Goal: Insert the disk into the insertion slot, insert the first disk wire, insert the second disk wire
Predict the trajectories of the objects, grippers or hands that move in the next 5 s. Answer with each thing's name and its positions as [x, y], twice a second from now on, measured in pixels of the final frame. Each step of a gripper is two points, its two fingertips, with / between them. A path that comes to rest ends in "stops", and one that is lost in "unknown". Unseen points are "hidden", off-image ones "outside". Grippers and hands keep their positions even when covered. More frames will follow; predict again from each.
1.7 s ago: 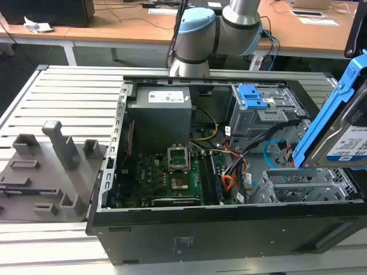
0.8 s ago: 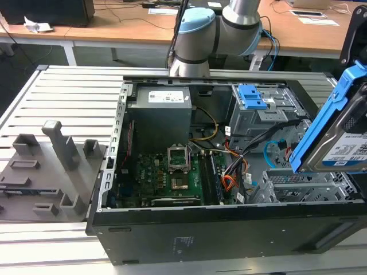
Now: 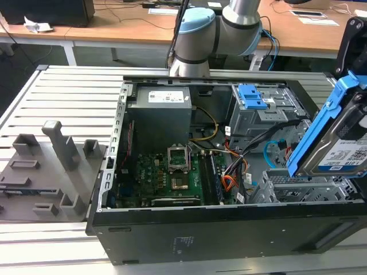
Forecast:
hard disk in blue caddy: [350, 129] [342, 133] [334, 137] [326, 141] [320, 145] [317, 148] [314, 150] [312, 153] [309, 156] [305, 164] [298, 175]
gripper: [333, 119]/[345, 135] [323, 121]/[334, 137] [316, 126]/[326, 141] [310, 131]/[319, 145] [305, 134]/[313, 148] [303, 136]/[311, 150] [301, 139]/[309, 153] [299, 143]/[306, 157] [298, 145]/[305, 158] stops

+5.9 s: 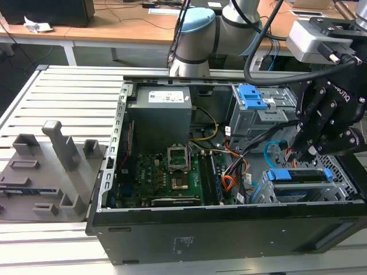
gripper: [298, 147]/[303, 157] [301, 152]/[301, 152] [306, 152]/[306, 152] [303, 159]/[303, 159] [301, 163]/[301, 164] [301, 164]/[301, 165] [301, 164]/[301, 165] [300, 164]/[301, 165] [301, 164]/[301, 164] [301, 158]/[301, 158] [295, 145]/[296, 145]

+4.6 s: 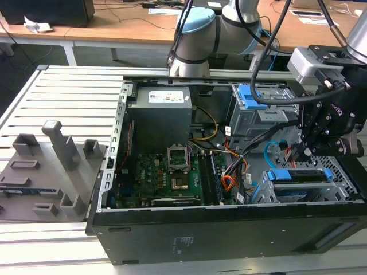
gripper: [300, 156]/[300, 156] [295, 143]/[295, 143] [295, 143]/[295, 143] [294, 143]/[295, 143] [292, 139]/[297, 148] [292, 137]/[298, 148] [295, 134]/[301, 145] [294, 136]/[299, 146] [295, 138]/[302, 149] [296, 138]/[302, 149] [298, 142]/[299, 145]

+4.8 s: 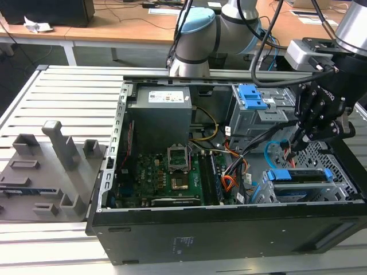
red and orange disk wire with black connector: [290, 155] [290, 155] [291, 156] [292, 156] [295, 158] [297, 160] [299, 162] stops
gripper: [298, 142]/[299, 145] [298, 142]/[299, 145] [299, 142]/[301, 145] [301, 146]/[303, 149] [304, 151]/[306, 154] [306, 155]/[308, 158] [310, 161]/[311, 164] [309, 164]/[311, 167] [308, 164]/[310, 167] [309, 163]/[310, 166] [311, 163]/[313, 166]

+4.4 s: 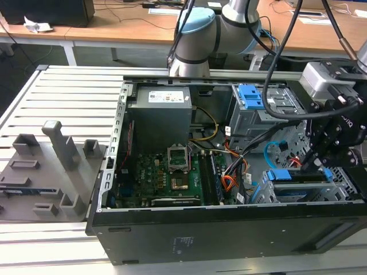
gripper: [308, 163]/[310, 166] [311, 163]/[313, 166] [312, 162]/[314, 165] [312, 163]/[314, 166] [313, 165]/[314, 168] [313, 166]/[314, 169] [312, 167]/[314, 170] [313, 162]/[317, 169] [318, 154]/[322, 161] [320, 151]/[320, 152] [320, 151]/[320, 152]

